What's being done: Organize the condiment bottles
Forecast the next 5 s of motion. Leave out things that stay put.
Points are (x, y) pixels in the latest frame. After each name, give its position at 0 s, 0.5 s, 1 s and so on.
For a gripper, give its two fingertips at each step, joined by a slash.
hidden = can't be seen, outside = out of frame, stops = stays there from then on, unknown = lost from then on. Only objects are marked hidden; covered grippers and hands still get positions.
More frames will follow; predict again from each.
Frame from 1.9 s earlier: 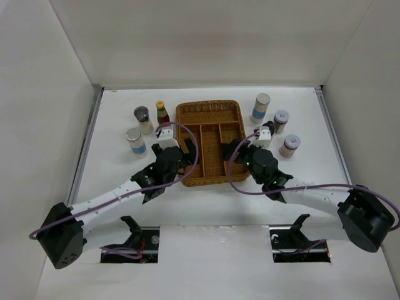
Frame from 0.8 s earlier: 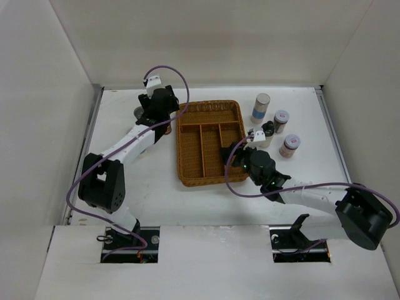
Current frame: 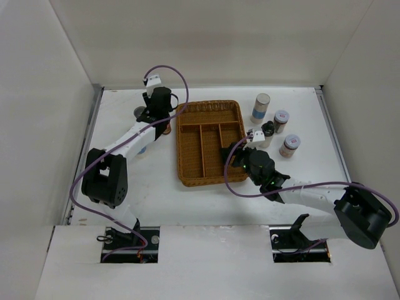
red sauce bottle with yellow cap: (164, 118) (173, 109) (189, 99) hidden (190, 105) (190, 105) (190, 105) (190, 105) (190, 105) (190, 105) hidden
robot's left gripper: (156, 105)/(163, 103) (166, 86)/(173, 84) (185, 89)/(192, 88) (177, 97)/(194, 94) (164, 94)/(186, 88) (121, 136)/(142, 124) (123, 141)/(141, 132) (131, 135)/(144, 129) (172, 126)/(186, 123) (185, 122)/(198, 121) (180, 121)/(198, 118)

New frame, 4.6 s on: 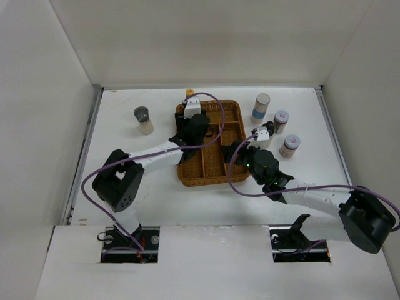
glass grinder with dark top: (144, 120) (144, 120) hidden (144, 120) (144, 120) hidden hidden hidden (193, 155) stops
robot's left gripper: (185, 122)/(198, 120) (178, 120)/(199, 118) (147, 104)/(169, 96) (131, 117)/(151, 110) (135, 115)/(147, 111) (136, 123)/(150, 117) (173, 134)/(189, 133) (184, 144)/(199, 144) (173, 143)/(197, 143) (142, 152)/(161, 143) (143, 157)/(162, 146)
robot's right gripper: (221, 146)/(237, 144) (221, 146)/(237, 144) (221, 146)/(237, 144) (221, 146)/(238, 144) (220, 146)/(238, 144) (220, 146)/(238, 144) (230, 144)/(231, 144) (233, 141)/(238, 141) (249, 133)/(267, 137) (259, 130)/(278, 137) (261, 126)/(278, 132)

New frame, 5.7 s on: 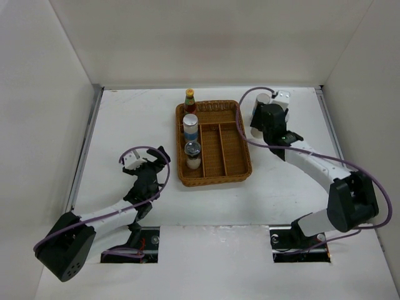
white bottle with black cap: (258, 126) (219, 107) (206, 110) stops
blue-label shaker with silver lid: (260, 108) (260, 108) (260, 108) (260, 108) (260, 108) (259, 107) (244, 89) (228, 103) (223, 107) stops
robot's left gripper: (143, 157)/(161, 146) (145, 158)/(162, 147) (145, 158)/(162, 147) (145, 158)/(163, 147) (147, 158)/(165, 148) (148, 159)/(166, 148) stops
robot's right gripper: (256, 116)/(270, 119) (212, 92)/(225, 93) (200, 108)/(213, 108) (220, 94)/(239, 95) (255, 97)/(274, 101) (257, 101)/(271, 103) (239, 83)/(253, 84) (219, 101)/(233, 101) (236, 99)/(256, 101) (274, 109)/(292, 116) (276, 113)/(289, 118)

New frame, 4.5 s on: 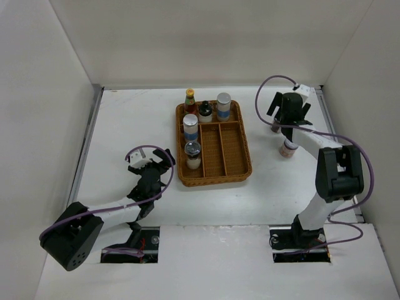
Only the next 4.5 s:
dark spice jar with white lid: (280, 121) (280, 121) (237, 114) (212, 133) stops
tan spice jar with white lid: (289, 146) (289, 146) hidden hidden hidden (289, 146) hidden hidden hidden (212, 156)
robot's right gripper: (275, 108)/(293, 115) (276, 113)/(289, 118) (242, 105)/(257, 107) (204, 125)/(217, 124) (205, 119)/(223, 118) (286, 125)/(305, 135) (286, 140)/(298, 147) (249, 124)/(264, 127) (207, 149)/(221, 146) (203, 149)/(222, 146)

